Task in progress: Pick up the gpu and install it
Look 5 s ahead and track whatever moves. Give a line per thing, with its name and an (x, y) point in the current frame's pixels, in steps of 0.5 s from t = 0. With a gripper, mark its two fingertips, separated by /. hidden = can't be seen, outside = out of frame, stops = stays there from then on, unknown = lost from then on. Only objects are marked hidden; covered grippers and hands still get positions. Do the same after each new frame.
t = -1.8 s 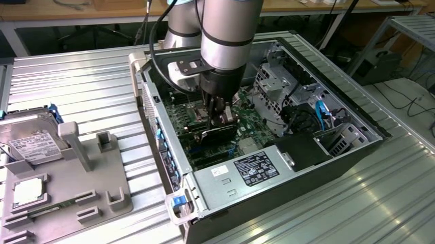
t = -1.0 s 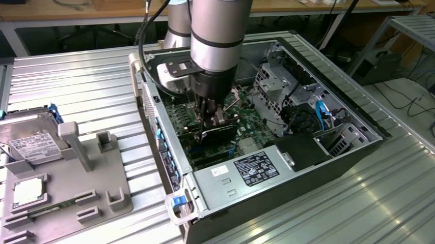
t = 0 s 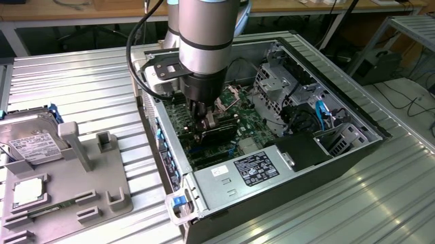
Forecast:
gripper: (198, 130)/(198, 130) (197, 130)/(198, 130) (197, 130)/(197, 130) (196, 132)/(197, 132) (196, 134)/(196, 134) (196, 133)/(196, 133) (196, 131)/(196, 132) (196, 129)/(196, 129) (193, 129)/(193, 129) (188, 131)/(188, 131) (183, 129)/(183, 130)

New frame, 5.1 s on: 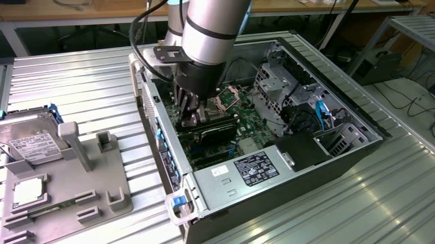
gripper: (182, 129)/(182, 129) (177, 129)/(177, 129) (176, 130)/(177, 130) (175, 130)/(175, 130) (179, 129)/(179, 130) (182, 127)/(182, 127) (179, 125)/(179, 126) (174, 125)/(174, 125) (171, 125)/(171, 125) (178, 126)/(178, 127) (185, 130)/(186, 130)

